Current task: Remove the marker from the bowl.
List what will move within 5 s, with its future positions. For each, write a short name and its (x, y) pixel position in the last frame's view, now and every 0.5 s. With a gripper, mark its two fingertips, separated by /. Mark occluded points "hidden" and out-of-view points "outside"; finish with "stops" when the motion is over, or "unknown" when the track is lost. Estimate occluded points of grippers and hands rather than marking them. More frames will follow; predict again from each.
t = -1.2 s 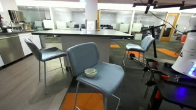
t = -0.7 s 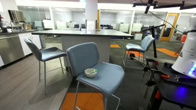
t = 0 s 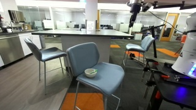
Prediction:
green and white marker: (93, 72) (93, 72) (93, 72) (93, 72) (93, 72) (93, 72) (93, 72) (93, 72) (93, 68) (97, 65) (103, 62)
gripper: (129, 28)/(131, 27) (116, 41)/(118, 42) (105, 52)/(107, 54) (99, 63)/(100, 66) (94, 68)/(95, 71) (93, 69)/(94, 72) (93, 71)/(93, 72) (93, 71)/(93, 71) (93, 69)/(93, 69) (96, 63)/(96, 64) (104, 62)/(104, 62)

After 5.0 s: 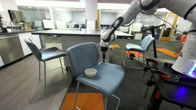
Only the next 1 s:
green and white marker: (103, 62) (106, 66) (106, 72)
gripper: (104, 62)/(104, 62) (106, 66)/(106, 66) (107, 65)/(106, 66)

